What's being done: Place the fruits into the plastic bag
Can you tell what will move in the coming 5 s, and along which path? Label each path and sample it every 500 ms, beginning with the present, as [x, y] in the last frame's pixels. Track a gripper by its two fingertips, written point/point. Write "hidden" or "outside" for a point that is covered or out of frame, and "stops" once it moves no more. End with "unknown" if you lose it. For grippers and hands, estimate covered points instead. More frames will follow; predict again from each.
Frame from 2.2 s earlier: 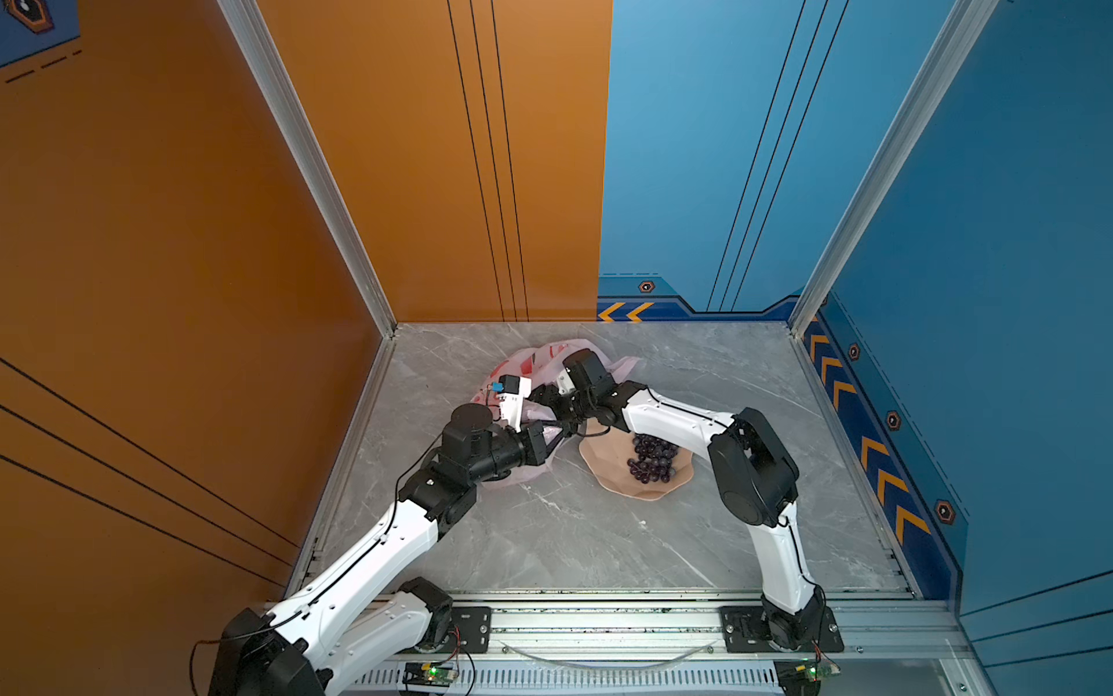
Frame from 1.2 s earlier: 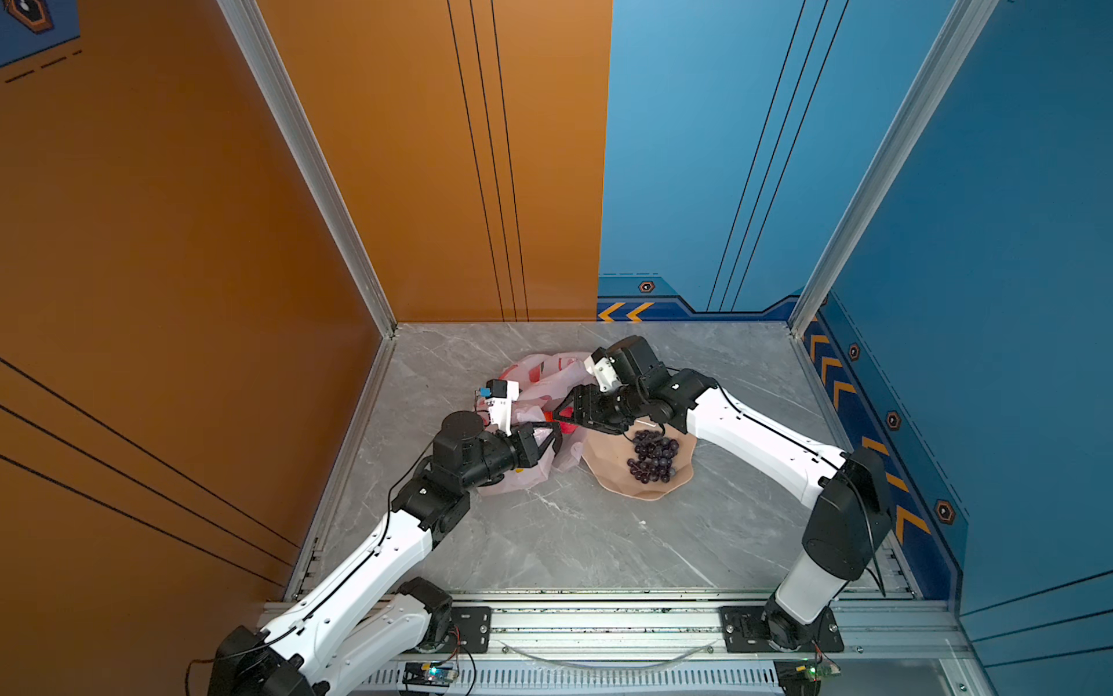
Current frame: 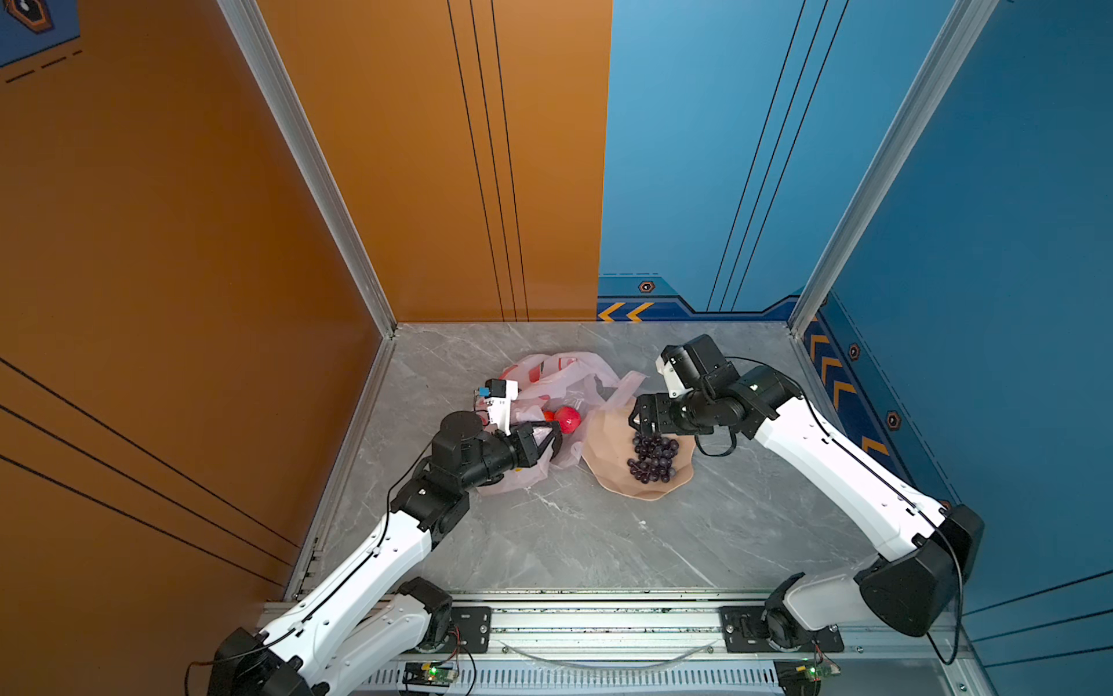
bunch of dark grapes: [652, 458] [651, 458] [651, 458] [650, 460] [640, 451] [638, 432] [626, 404] [598, 378] [573, 392] [567, 412] [555, 425]
robot's left gripper: [558, 425]/[559, 425] [558, 425]/[558, 425] [558, 425]/[558, 425] [555, 424]/[555, 424] [554, 424]/[554, 424] [552, 424]/[552, 423] [551, 423]/[552, 423] [551, 423]/[552, 423] [544, 418]/[545, 418] [522, 407]/[523, 406] [520, 400]/[521, 399]
robot's right gripper: [633, 422]/[673, 421] [649, 460]/[691, 458] [644, 462]/[680, 463] [640, 461]/[668, 464] [645, 450]/[654, 451] [645, 427]/[651, 429] [639, 401]/[642, 403] [605, 375]/[608, 377] [579, 389]/[582, 391] [574, 408]/[577, 410] [558, 427]/[560, 428]

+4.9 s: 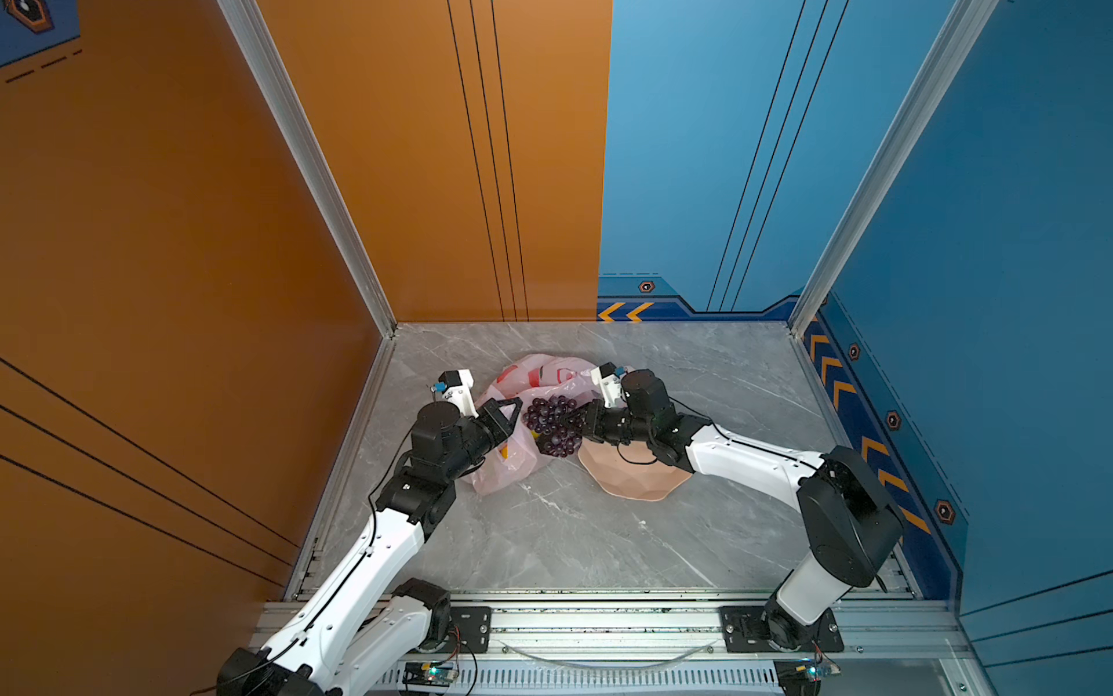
robot's left gripper: [520, 401]/[521, 401] [557, 396]/[558, 395] [569, 411]/[570, 411] [528, 414]/[529, 414] [507, 413]/[508, 413] stops
robot's right gripper: [561, 421]/[564, 422] [539, 429]/[543, 430] [521, 408]/[528, 413] [517, 410]/[538, 421] [537, 406]/[566, 415] [500, 436]/[540, 414] [515, 433]/[551, 404] [507, 430]/[544, 401] [524, 410]/[564, 401] [507, 388]/[543, 389] [501, 418]/[540, 409]

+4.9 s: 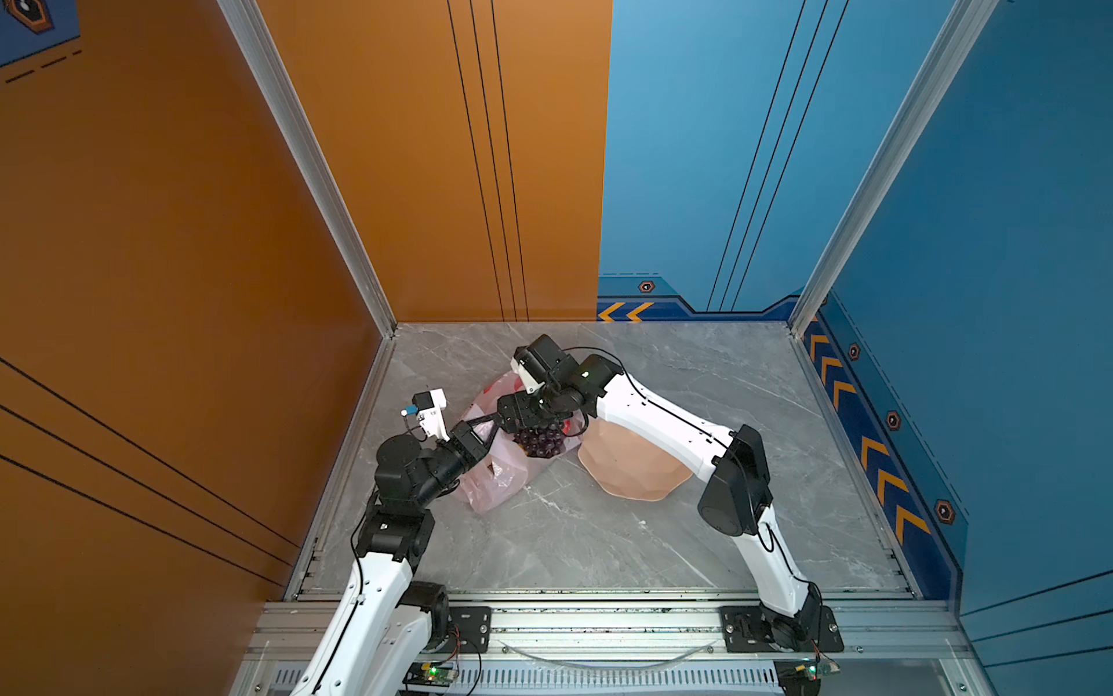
bunch of dark grapes: [541, 437] [602, 447] [644, 454] [653, 458] [652, 456] [643, 425] [638, 430] [645, 461] stops
robot's right gripper: [499, 422]/[539, 412] [567, 391]/[605, 387] [595, 440]/[635, 437] [619, 461]/[658, 446] [623, 459]/[660, 438] [621, 431]/[646, 402] [631, 422]/[647, 397] [626, 417]/[670, 402] [620, 447]/[658, 432] [626, 451]/[652, 435] [638, 443]/[645, 438]

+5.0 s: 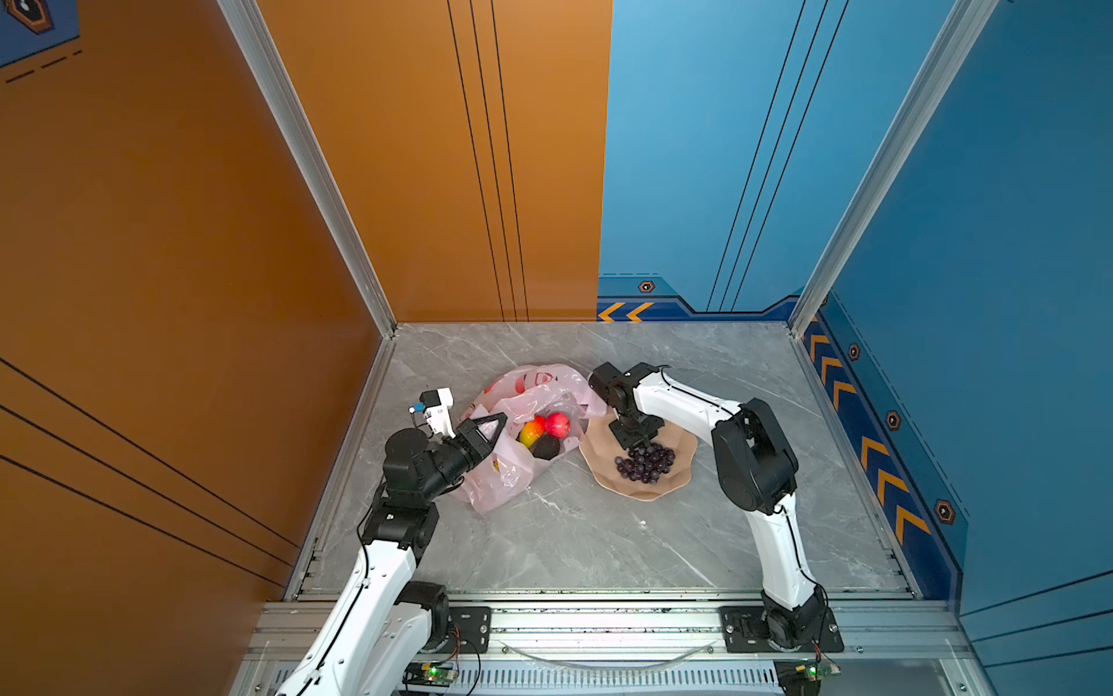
bunch of dark grapes: [645, 461] [644, 442] [640, 422] [620, 394] [571, 384] [553, 407] hidden hidden hidden hidden hidden
robot's right gripper: [638, 443]/[645, 438] [640, 405]/[641, 404] [642, 389]/[643, 388] [621, 345]/[622, 345] [558, 346]/[560, 345] [542, 387]/[543, 387] [507, 424]/[524, 419] [504, 402]/[535, 395] [563, 398]/[605, 390] [558, 431]/[596, 420] [567, 425]/[604, 423]

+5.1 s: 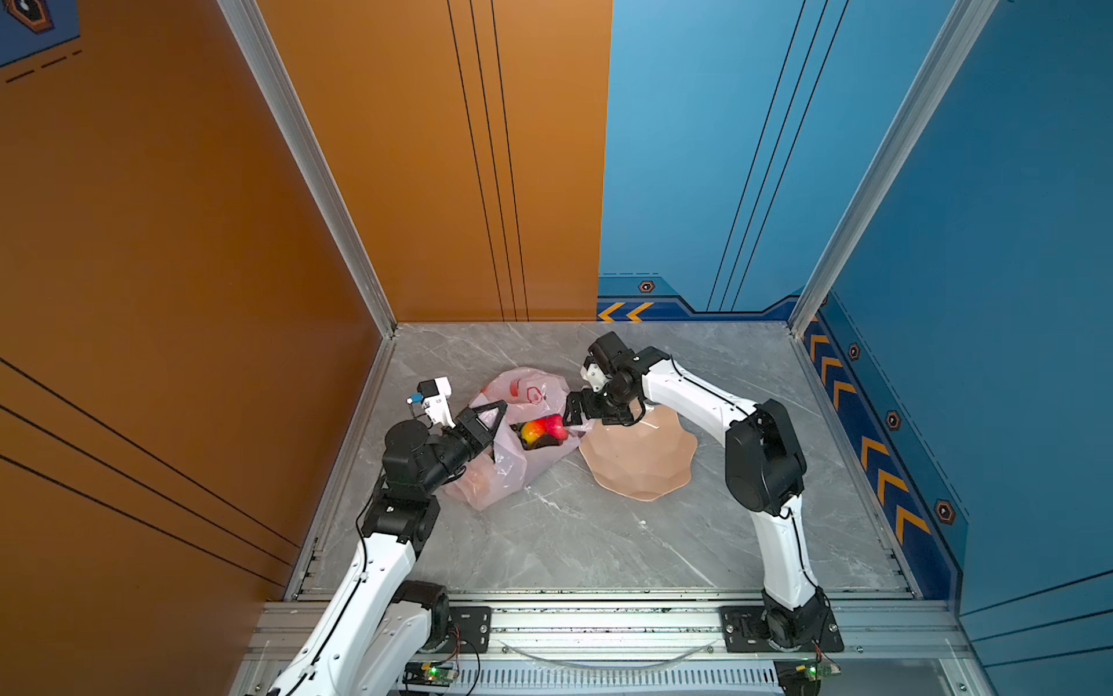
pink plastic bag: [517, 437] [517, 437] [517, 437] [498, 418] [500, 380] [510, 385] [544, 351] [593, 348] [627, 373] [635, 383] [636, 380]
peach scalloped bowl: [638, 449] [638, 449] [637, 448] [637, 447] [637, 447] [637, 447] [637, 447] [648, 459] [663, 478] [668, 485] [668, 485]
red apple: [556, 428] [556, 426] [556, 425] [537, 404] [547, 396] [552, 419] [584, 381] [631, 385] [663, 410] [670, 418] [670, 418]
red-yellow mango: [536, 430] [536, 430] [536, 430] [521, 409] hidden hidden hidden hidden hidden hidden hidden
robot's left gripper: [505, 404]/[505, 404] [505, 404]/[506, 404] [504, 404]/[504, 404] [489, 379]/[489, 379] [437, 294]/[437, 294] [538, 283]/[539, 282] [534, 256]/[534, 255] [572, 272]/[572, 272] [585, 297]/[585, 297] [574, 310]/[588, 297] [556, 302]/[587, 286]
robot's right gripper: [566, 423]/[602, 423] [566, 419]/[591, 420] [570, 401]/[584, 400] [558, 359]/[560, 359] [568, 268]/[570, 268] [543, 289]/[544, 289] [591, 253]/[592, 253] [647, 265]/[648, 265] [667, 281]/[668, 282] [646, 298]/[673, 304] [663, 286]/[704, 296]

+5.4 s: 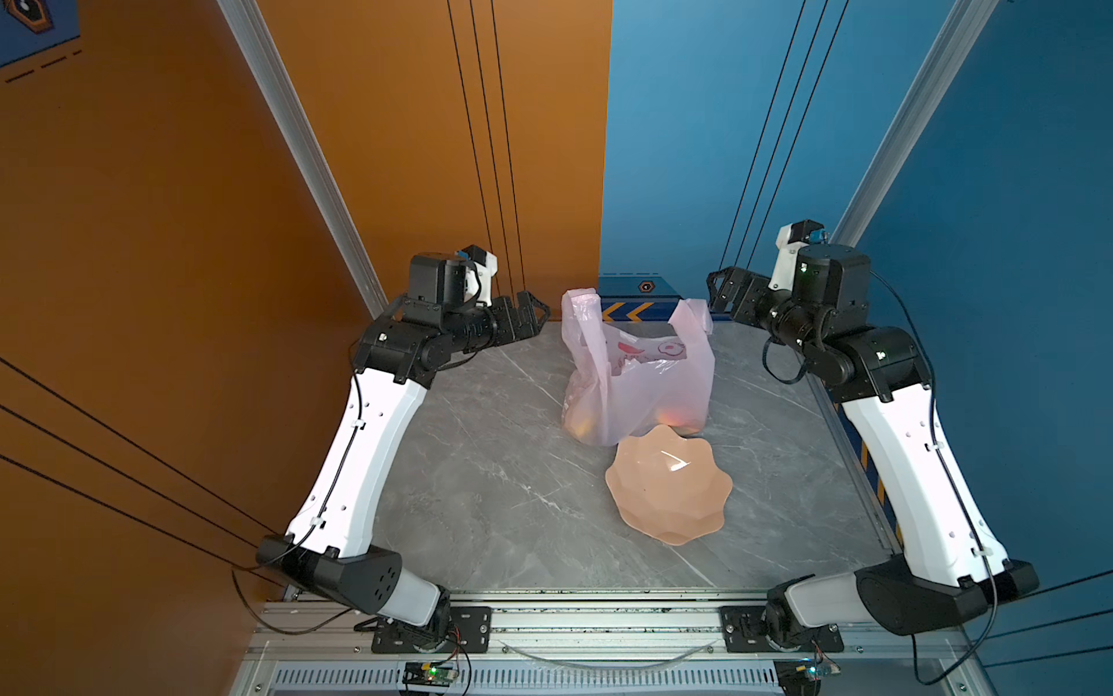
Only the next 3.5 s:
robot's left gripper: [508, 323]/[549, 311] [418, 387]/[462, 368] [409, 410]/[453, 397] [419, 409]/[461, 402] [432, 416]/[474, 413] [442, 420]/[484, 420] [428, 420]/[470, 415] [428, 420]/[470, 416]
robot's right gripper: [712, 278]/[761, 293] [793, 349]/[837, 380] [759, 410]/[803, 432] [750, 413]/[794, 429] [740, 413]/[785, 426] [723, 418]/[767, 424] stops

